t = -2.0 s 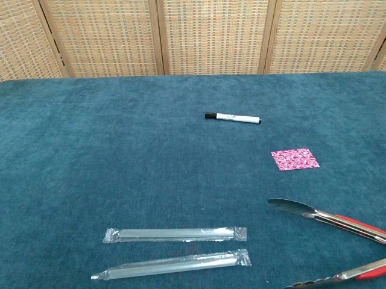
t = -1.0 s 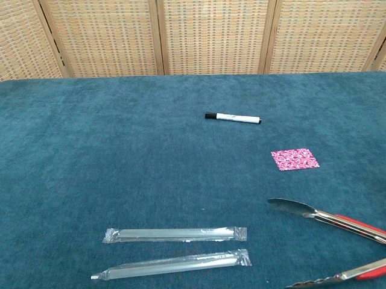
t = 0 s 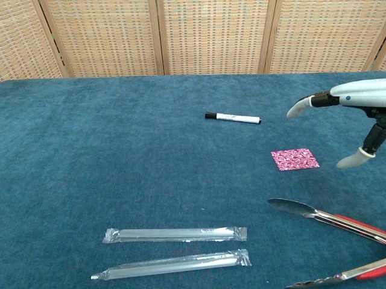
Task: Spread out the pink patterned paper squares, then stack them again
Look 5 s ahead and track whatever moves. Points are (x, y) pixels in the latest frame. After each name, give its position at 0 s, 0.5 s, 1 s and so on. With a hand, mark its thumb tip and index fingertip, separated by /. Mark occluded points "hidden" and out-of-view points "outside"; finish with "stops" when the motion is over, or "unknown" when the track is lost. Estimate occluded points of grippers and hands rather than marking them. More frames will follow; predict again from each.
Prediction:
pink patterned paper square: (295, 159) (295, 159) (295, 159) (295, 159) (295, 159) (303, 159) (316, 158) (317, 157) (318, 157) (324, 158) (346, 159)
five-fingered robot hand: (338, 166)/(288, 116) (327, 177)/(283, 138) (321, 182)/(286, 145) (319, 188)/(285, 153) (324, 191)/(290, 158) (336, 194)/(299, 161) (358, 190)/(322, 158) (375, 185)/(338, 152) (351, 185)/(316, 153) (358, 191)/(322, 159) (380, 191)/(343, 159)

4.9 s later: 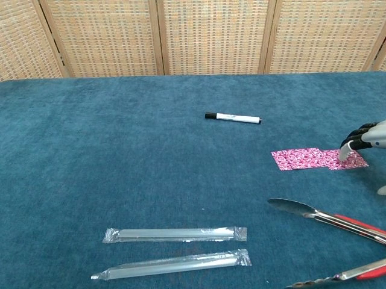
pink patterned paper square: (344, 159) (355, 158) stops
pink patterned paper square: (306, 158) (307, 158) (307, 158) (307, 157) (307, 154) (308, 149) (308, 148) (309, 147) (309, 143) (305, 140) (305, 140)
five-fingered robot hand: (379, 192)/(341, 160) (385, 188)/(352, 156) (351, 181)/(315, 150) (341, 188)/(305, 158) (341, 182)/(306, 153) (341, 167)/(311, 140) (344, 174)/(311, 146) (347, 181)/(313, 152) (344, 176)/(311, 149) (339, 171)/(307, 144) (335, 168)/(306, 142)

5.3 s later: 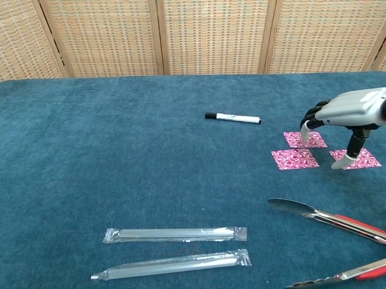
pink patterned paper square: (295, 159) (295, 159) (295, 159) (295, 159) (295, 159) (295, 160) (295, 161) (295, 161) (294, 161) (295, 161) (302, 154)
five-fingered robot hand: (332, 167)/(305, 141) (317, 160)/(299, 139) (310, 160)/(294, 139) (309, 164)/(294, 142) (309, 169)/(294, 147) (308, 171)/(293, 149) (308, 172)/(292, 150) (309, 172)/(292, 151) (309, 171)/(291, 150) (309, 170)/(292, 150) (317, 164)/(298, 144)

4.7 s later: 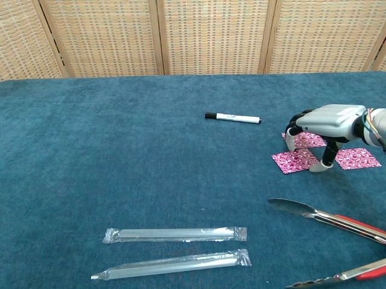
pink patterned paper square: (296, 161) (306, 150) (341, 142) (358, 145) (360, 154) (358, 156) (354, 157) stops
five-fingered robot hand: (310, 170)/(293, 151) (321, 160)/(302, 140) (355, 152)/(334, 132) (373, 155)/(352, 135) (376, 162)/(355, 143) (373, 164)/(351, 142) (370, 160)/(339, 132) (343, 149)/(316, 122) (324, 143)/(302, 118) (318, 144)/(300, 122) (318, 146)/(301, 124)

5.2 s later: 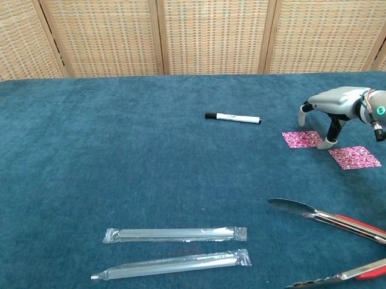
pink patterned paper square: (304, 139) (304, 139) (304, 139) (304, 139) (304, 139) (304, 139) (304, 139) (304, 139) (304, 138) (309, 134) (329, 139)
five-fingered robot hand: (318, 147)/(302, 125) (320, 149)/(305, 128) (320, 150)/(304, 129) (319, 150)/(303, 130) (317, 148)/(303, 129) (317, 148)/(304, 130) (317, 148)/(305, 131) (317, 148)/(306, 130) (317, 145)/(306, 128) (323, 142)/(311, 123) (347, 147)/(331, 128)

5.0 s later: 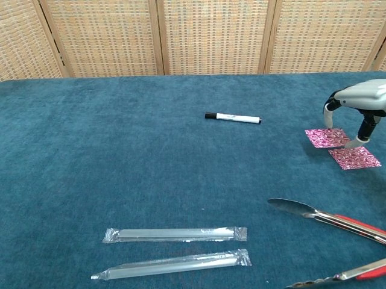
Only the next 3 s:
pink patterned paper square: (328, 138) (347, 149) (353, 152) (356, 154) (355, 157) stops
five-fingered robot hand: (346, 146)/(330, 127) (365, 157)/(347, 138) (372, 160)/(353, 141) (375, 159)/(353, 138) (376, 145)/(352, 120) (379, 119)/(362, 93) outside

